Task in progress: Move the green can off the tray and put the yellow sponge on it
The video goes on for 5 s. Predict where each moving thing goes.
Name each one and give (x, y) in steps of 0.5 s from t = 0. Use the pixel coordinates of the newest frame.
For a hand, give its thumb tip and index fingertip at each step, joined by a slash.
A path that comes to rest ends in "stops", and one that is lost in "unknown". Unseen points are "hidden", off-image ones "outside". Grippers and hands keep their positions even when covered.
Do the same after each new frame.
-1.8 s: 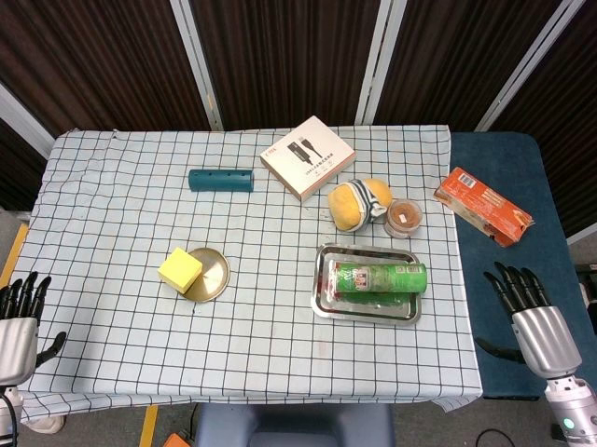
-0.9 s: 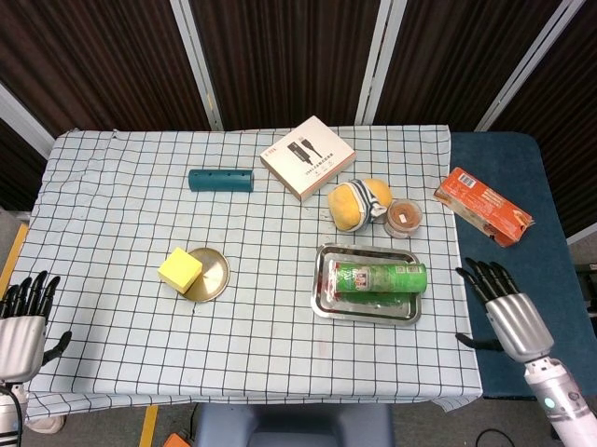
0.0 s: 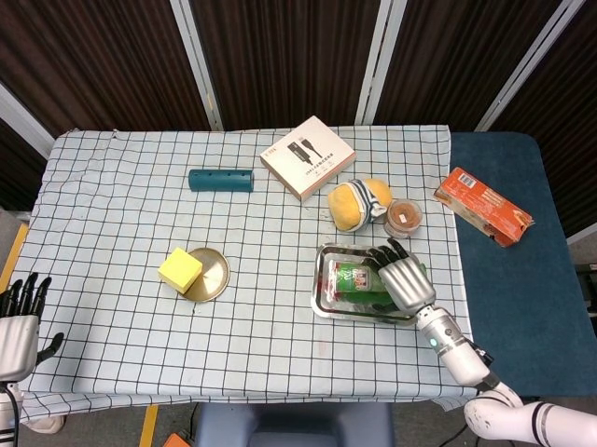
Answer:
green can: (381, 277) (380, 272) (373, 267) (338, 265) (299, 262) (287, 259) (281, 257) stops
left robot hand: (62, 334)/(49, 278) (60, 334)/(47, 278) (59, 334)/(45, 277) (57, 334)/(43, 277) (56, 335)/(42, 278) (57, 336)/(46, 278) (60, 336)/(49, 278) (65, 335)/(57, 277) (92, 328)/(92, 272) (140, 317)/(154, 264) (178, 304)/(199, 256)
right robot hand: (373, 306)/(365, 260) (371, 294)/(366, 251) (362, 284)/(359, 244) (326, 280)/(323, 242) (289, 277)/(284, 240) (278, 274)/(271, 236) (272, 277)/(258, 233) (312, 285)/(294, 229) (415, 305)/(411, 242) (486, 325)/(498, 258) (486, 330)/(499, 263)

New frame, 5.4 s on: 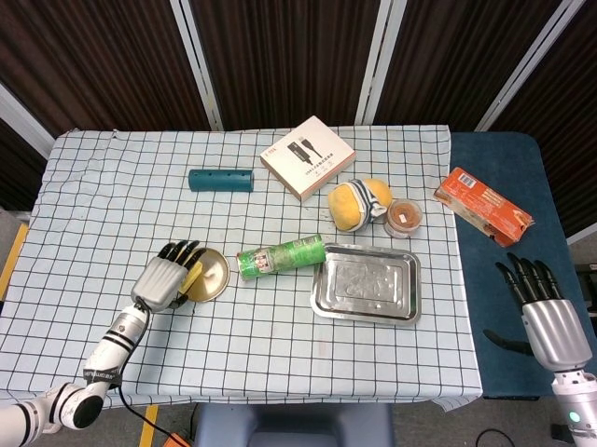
yellow sponge cube: (180, 270) (181, 270) (188, 278) (198, 288) (227, 304) (235, 311) (253, 317) (272, 325) (271, 333) (264, 321) (254, 306)
left robot hand: (186, 297)/(205, 250) (189, 291)/(205, 244) (198, 298)/(210, 256) (210, 308)/(218, 272) (240, 325)/(246, 288) (250, 330)/(253, 287) (267, 335)/(270, 288) (282, 344)/(290, 295) (278, 350)/(293, 300) (261, 327)/(274, 276) (256, 308)/(267, 257)
right robot hand: (484, 332)/(496, 264) (484, 329)/(498, 261) (484, 328)/(498, 261) (484, 328)/(499, 261) (488, 328)/(506, 260) (492, 328)/(515, 258) (498, 329)/(526, 258) (502, 330)/(535, 257) stops

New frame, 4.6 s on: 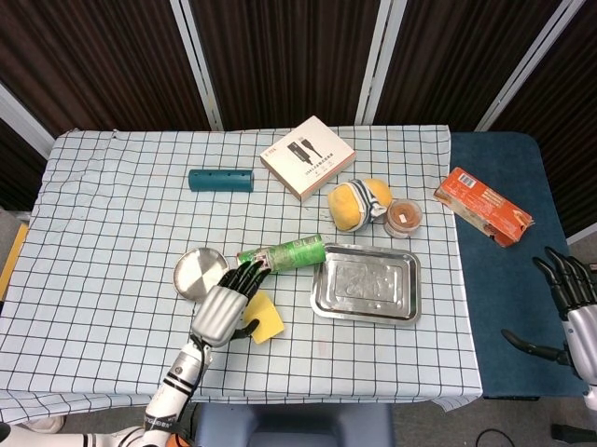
green can: (281, 257) (281, 257) (281, 257) (281, 257) (278, 252) (278, 244) (247, 244) (217, 260) (213, 269) (206, 271) (202, 275)
yellow sponge cube: (262, 318) (252, 304) (253, 304) (253, 304) (249, 303) stops
left robot hand: (257, 321)/(270, 270) (256, 305)/(267, 253) (281, 291)/(296, 242) (283, 281)/(300, 237) (271, 272)/(283, 233) (268, 264)/(275, 229) (236, 266)/(241, 230) (206, 283)/(209, 246) (202, 291)/(205, 256) (195, 290)/(202, 249) (166, 297)/(174, 252)
right robot hand: (503, 331)/(534, 259) (503, 332)/(534, 260) (500, 338)/(528, 265) (498, 341)/(523, 267) (496, 342)/(517, 269) (493, 343)/(512, 270) (490, 343)/(509, 270) (489, 342)/(508, 270) (489, 341)/(507, 269) (489, 341)/(507, 270) (487, 343)/(502, 271)

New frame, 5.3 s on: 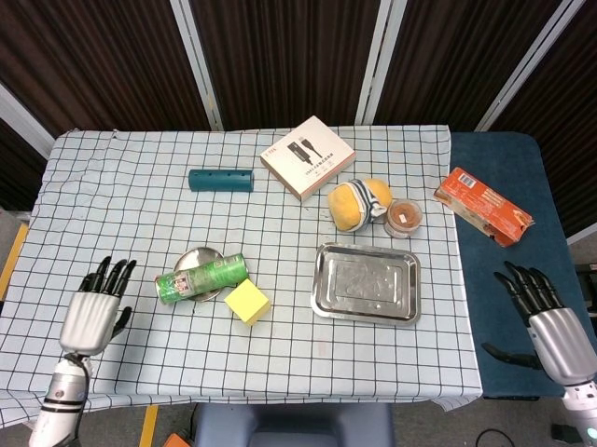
yellow sponge cube: (247, 303) (247, 303) (247, 303) (247, 303) (247, 302) (246, 301) (243, 297) (244, 291) (245, 290) (258, 291) (317, 287)
left robot hand: (129, 308)/(134, 262) (82, 331)/(82, 283) (75, 332)/(74, 284) (74, 333)/(72, 284) (73, 334)/(71, 285) (72, 335)/(71, 286) (69, 335)/(68, 286) (68, 335)/(66, 286) (71, 337)/(69, 287) (75, 337)/(74, 288) (76, 336)/(76, 288)
right robot hand: (483, 345)/(494, 273) (425, 358)/(411, 290) (354, 368)/(326, 315) (303, 359)/(276, 314) (277, 342)/(253, 299) (270, 331)/(247, 286) (263, 326)/(241, 280) (263, 315)/(246, 271) (263, 309)/(247, 269) (276, 308)/(260, 269) (338, 305)/(321, 264)

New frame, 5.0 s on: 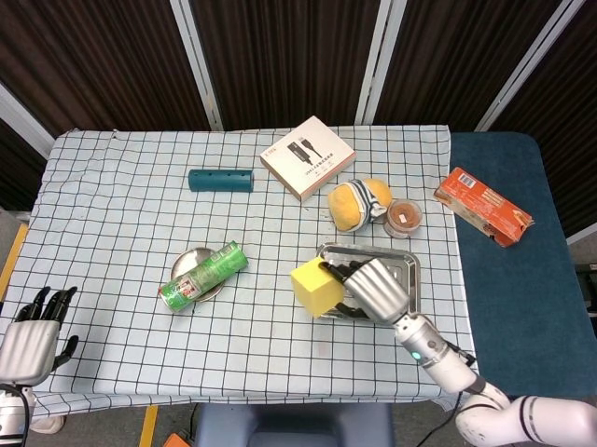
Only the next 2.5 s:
yellow sponge cube: (317, 287) (387, 278) (388, 285) (375, 285) (371, 276) (371, 276)
left robot hand: (76, 336)/(76, 288) (84, 341)/(85, 293) (85, 342)/(87, 294) (83, 341)/(84, 293) (76, 338)/(77, 290) (73, 335)/(71, 288)
right robot hand: (338, 305)/(321, 264) (402, 299)/(393, 256) (405, 309)/(395, 259) (406, 319)/(395, 257) (452, 315)/(452, 252) (486, 323)/(497, 257)

